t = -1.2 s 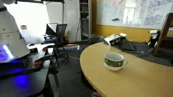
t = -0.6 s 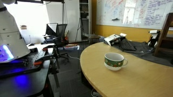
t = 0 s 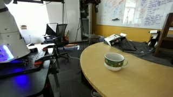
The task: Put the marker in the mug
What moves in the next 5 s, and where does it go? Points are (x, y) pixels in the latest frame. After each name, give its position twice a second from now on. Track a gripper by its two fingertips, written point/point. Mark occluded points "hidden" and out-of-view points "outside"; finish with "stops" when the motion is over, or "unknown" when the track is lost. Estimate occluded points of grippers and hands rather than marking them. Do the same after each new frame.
white marker with blue cap: hidden hidden hidden hidden hidden hidden hidden hidden hidden (107, 43) (102, 37)
gripper: (97, 13)/(87, 15) (106, 31)/(96, 31) (110, 47)/(100, 45) (113, 50)/(102, 48) (110, 53)/(101, 51) (110, 56)/(102, 54) (111, 57)/(104, 55) (110, 57)/(108, 57) (112, 49)/(110, 49) (109, 38)/(107, 38) (103, 31)/(102, 30)

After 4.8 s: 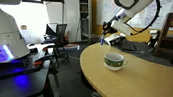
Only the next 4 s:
white marker with blue cap: (102, 39) (100, 35) (98, 35) (99, 36) (105, 38) (112, 41) (115, 44) (114, 51) (110, 57)
gripper: (104, 34)/(102, 34) (103, 31)/(102, 30) (99, 30)/(98, 29) (99, 30)/(98, 30) (106, 31)/(105, 31) (114, 35)/(113, 35) (118, 38)/(116, 38) (120, 42)/(115, 41) (121, 37)/(112, 32)

